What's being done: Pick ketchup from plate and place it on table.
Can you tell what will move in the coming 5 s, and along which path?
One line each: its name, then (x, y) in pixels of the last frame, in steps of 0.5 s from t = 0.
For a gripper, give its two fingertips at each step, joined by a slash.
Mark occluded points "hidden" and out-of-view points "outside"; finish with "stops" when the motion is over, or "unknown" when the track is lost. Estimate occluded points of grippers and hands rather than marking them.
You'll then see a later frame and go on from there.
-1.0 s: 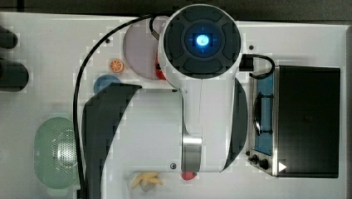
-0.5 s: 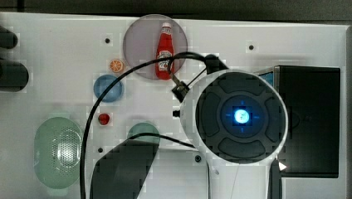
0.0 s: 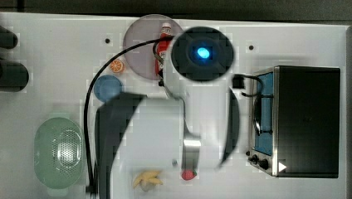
red ketchup bottle: (165, 53) hidden hidden hidden hidden hidden hidden hidden hidden (182, 38) (198, 81)
gripper: (196, 109)/(170, 85) (183, 96)/(159, 82) (186, 75)/(161, 67) (184, 53)/(160, 49) (173, 59)/(151, 57) (173, 60)/(152, 58) (169, 53)/(154, 53) (170, 55)/(154, 54) (174, 45)/(156, 42) (199, 47)/(176, 42) (206, 101)/(186, 96)

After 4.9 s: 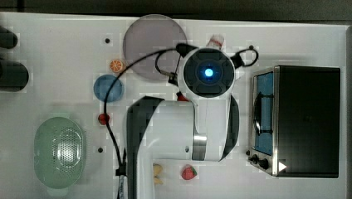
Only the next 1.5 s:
red ketchup bottle: (199, 74) (197, 101) hidden hidden
gripper: (207, 91)/(186, 85) (204, 116)/(186, 110) (195, 127)/(178, 122) (200, 119)/(177, 112)

